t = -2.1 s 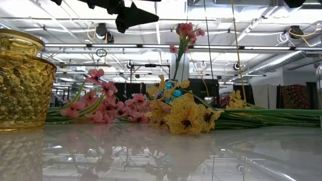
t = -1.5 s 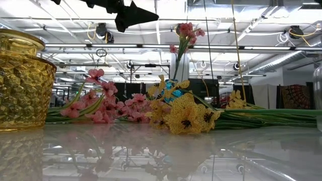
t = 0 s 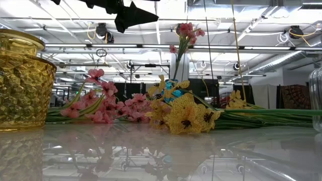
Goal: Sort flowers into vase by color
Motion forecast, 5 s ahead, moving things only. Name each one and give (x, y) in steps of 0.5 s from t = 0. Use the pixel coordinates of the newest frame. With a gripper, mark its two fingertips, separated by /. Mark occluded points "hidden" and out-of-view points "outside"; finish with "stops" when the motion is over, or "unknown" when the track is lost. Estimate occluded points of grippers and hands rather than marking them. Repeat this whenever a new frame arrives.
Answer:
yellow flower bunch: (258, 108) (258, 108) (258, 108) (258, 108) (258, 108) (258, 108) (258, 109) (253, 96) (247, 73) hidden hidden
robot's left gripper: (158, 18)/outside (158, 18)/outside (158, 19)/outside (157, 20)/(159, 1) (159, 39)/(162, 24) (159, 42)/(160, 25) (159, 40)/(161, 23) (160, 38)/(162, 22) (167, 18)/outside outside outside
robot's right gripper: outside outside (301, 51)/(291, 56) (293, 84)/(285, 84) (281, 103)/(278, 103) (281, 107)/(276, 108) (284, 119)/(282, 119) (276, 110)/(276, 110) (255, 28)/(255, 28) outside outside

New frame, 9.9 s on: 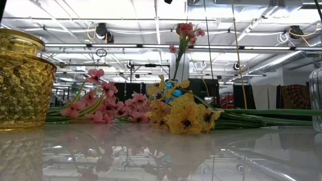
yellow flower bunch: hidden hidden hidden (317, 16) (318, 13) (318, 12) (318, 12) (318, 13) (306, 16) stops
robot's left gripper: outside outside outside outside outside outside outside outside outside (194, 48)/(205, 38) (197, 56)/(209, 47)

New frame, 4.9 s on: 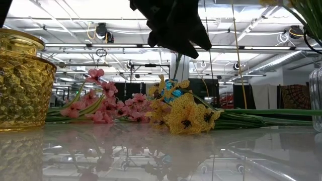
robot's left gripper: (197, 56)/(208, 48) (198, 56)/(210, 46) (202, 69)/(214, 61) (218, 91)/(227, 90) (205, 97)/(213, 97) (223, 91)/(230, 93) (236, 87)/(236, 93) (235, 102)/(235, 109) (217, 112)/(217, 113) (213, 82)/(213, 83) (208, 91)/(219, 94)
robot's right gripper: outside outside outside/(312, 10) outside outside outside outside outside outside outside outside

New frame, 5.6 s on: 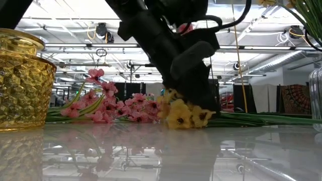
yellow flower bunch: (201, 114) (185, 104) (139, 58) (108, 40) (138, 7) (152, 3) (159, 3) (156, 3) (168, 3) (170, 4) (174, 7)
pink tulip with long green stem: (247, 118) (239, 107) (228, 104) (236, 119) stops
robot's left gripper: (207, 114)/(216, 115) (193, 109)/(193, 109) (142, 66)/(142, 65) (103, 47)/(103, 46) (130, 6)/(130, 5) outside outside outside (170, 4)/(170, 3) (170, 5)/(170, 4) (168, 4)/outside
robot's right gripper: outside outside outside outside outside outside outside outside (184, 18)/(186, 18) (182, 18)/(183, 18) (185, 22)/(185, 22)

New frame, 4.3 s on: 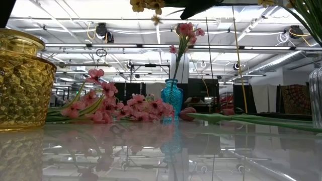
yellow flower bunch: (169, 3) (172, 6) (176, 9) hidden hidden hidden hidden hidden hidden hidden hidden
robot's left gripper: (170, 4)/(170, 4) (170, 5)/(171, 3) outside outside outside outside outside outside outside outside outside
robot's right gripper: (182, 18)/(183, 18) (183, 19)/(183, 19) (194, 19)/(194, 19) outside outside outside outside outside outside outside outside

